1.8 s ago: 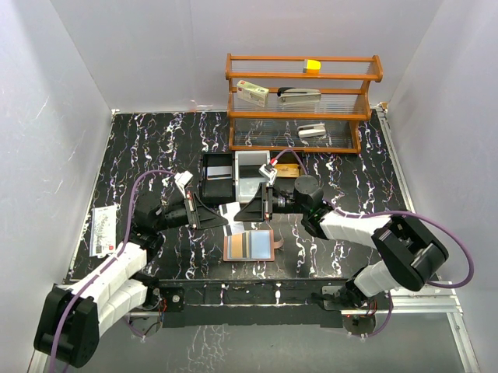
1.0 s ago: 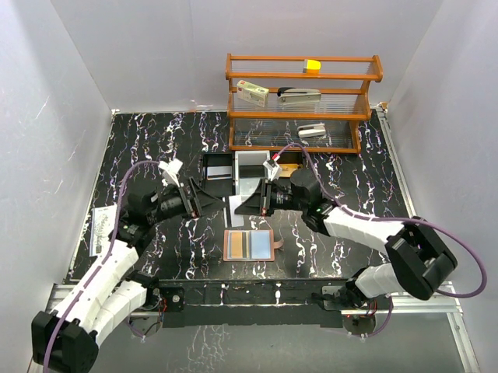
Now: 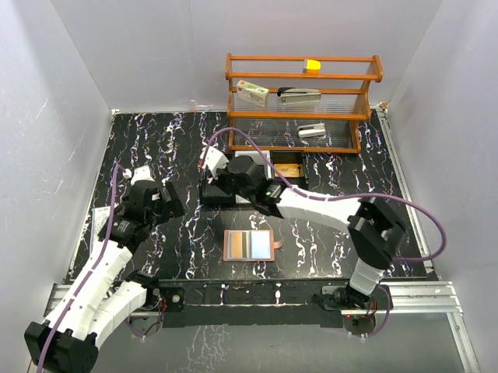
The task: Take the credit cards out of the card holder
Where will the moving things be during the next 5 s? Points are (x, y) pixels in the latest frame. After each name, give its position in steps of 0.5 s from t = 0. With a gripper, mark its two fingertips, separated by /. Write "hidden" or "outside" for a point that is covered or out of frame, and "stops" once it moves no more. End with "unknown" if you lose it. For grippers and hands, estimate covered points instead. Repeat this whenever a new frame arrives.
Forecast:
robot's left gripper: (153, 210)/(179, 201) (150, 208)/(177, 199) (152, 207)/(178, 199) (152, 207)/(178, 199) (153, 207)/(179, 199) (154, 207)/(180, 200) (156, 208)/(182, 201) (161, 207)/(186, 201) (166, 205)/(189, 195) (190, 209)/(209, 200) (204, 220)/(221, 211)
robot's right gripper: (214, 173)/(214, 173) (214, 171)/(214, 171) (219, 165)/(219, 165) (218, 170)/(219, 167) (216, 174)/(218, 167) (210, 168)/(216, 158) (221, 150)/(244, 140) (243, 177)/(266, 174) (244, 202)/(261, 202) (251, 212)/(269, 212) (243, 227)/(259, 228)

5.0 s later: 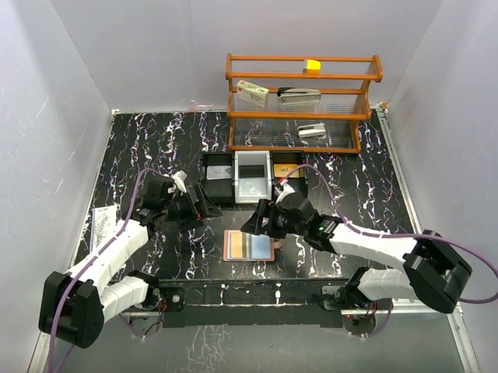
robot's left gripper: (205, 221)/(221, 212) (210, 227)/(222, 220) (214, 229)/(223, 224) (224, 236)/(228, 234) (232, 242)/(233, 242) (231, 242)/(231, 242) (231, 242)/(231, 242) (230, 243)/(230, 243) (230, 243)/(230, 243) (232, 230)/(236, 230) (234, 240)/(235, 240)
robot's right gripper: (243, 228)/(258, 230) (242, 238)/(249, 241) (239, 241)/(246, 243) (242, 240)/(247, 242) (244, 242)/(247, 243) (247, 243)/(247, 243) (246, 243)/(248, 244) (248, 244)/(248, 244) (252, 243)/(252, 243) stops

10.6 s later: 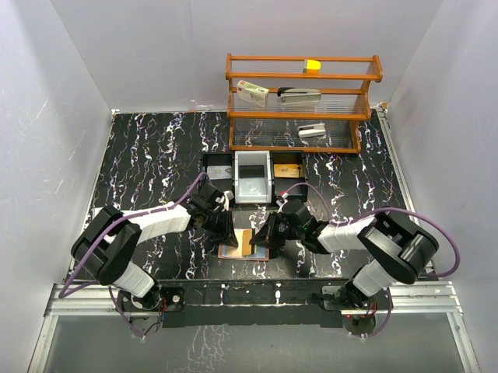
gold credit card: (247, 242) (250, 242) (251, 242) (249, 235) (253, 218) (268, 201) (280, 181) (283, 172) (284, 171) (285, 171) hidden
robot's left gripper: (238, 243)/(239, 243) (236, 244)/(236, 244) (233, 238)/(235, 238) (227, 229)/(232, 229) (202, 218)/(224, 216) (187, 218)/(213, 214) (180, 210)/(207, 208) (167, 195)/(195, 194) (166, 206)/(193, 206) (168, 203)/(196, 203) (169, 202)/(196, 202)
robot's right gripper: (251, 241)/(251, 241) (255, 241)/(255, 241) (254, 242)/(254, 242) (251, 235)/(251, 235) (253, 219)/(253, 219) (271, 201)/(271, 201) (287, 183)/(287, 183) (285, 171)/(285, 171) (287, 163)/(287, 163) (286, 162)/(286, 162) (286, 166)/(286, 166)

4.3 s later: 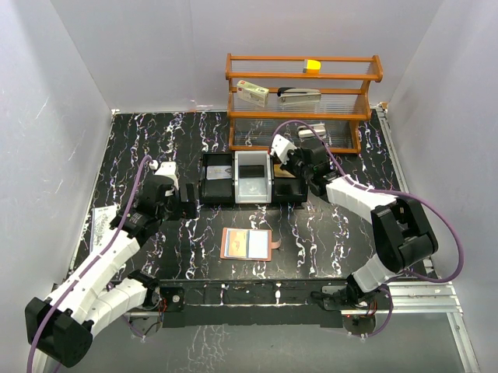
robot's right gripper: (288, 159)/(288, 159) (286, 165)/(286, 165) (285, 165)/(285, 165) (283, 171)/(285, 166) (283, 171)/(286, 165) (285, 141)/(307, 129) (277, 156)/(297, 155) (249, 208)/(267, 207) (234, 230)/(249, 230) (230, 236)/(245, 236) (230, 240)/(246, 240)

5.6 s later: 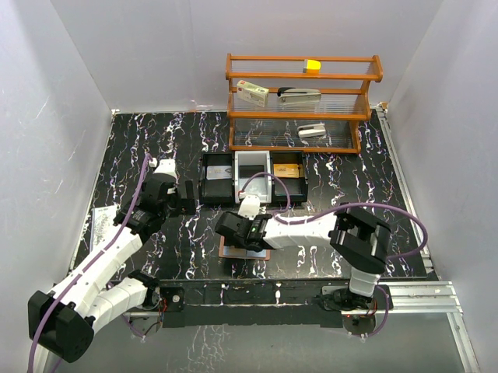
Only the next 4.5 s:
robot's left gripper: (164, 200)/(192, 199) (185, 210)/(206, 209) (212, 236)/(219, 233) (218, 240)/(222, 238) (218, 246)/(222, 244) (221, 248)/(224, 247) (223, 248)/(224, 247) stops
robot's right gripper: (231, 239)/(245, 240) (232, 239)/(244, 240) (228, 238)/(241, 240) (227, 239)/(239, 241) (227, 239)/(239, 240) (225, 239)/(238, 241) (222, 240)/(238, 241) (219, 235)/(236, 236) (224, 235)/(237, 236) (225, 235)/(235, 236)

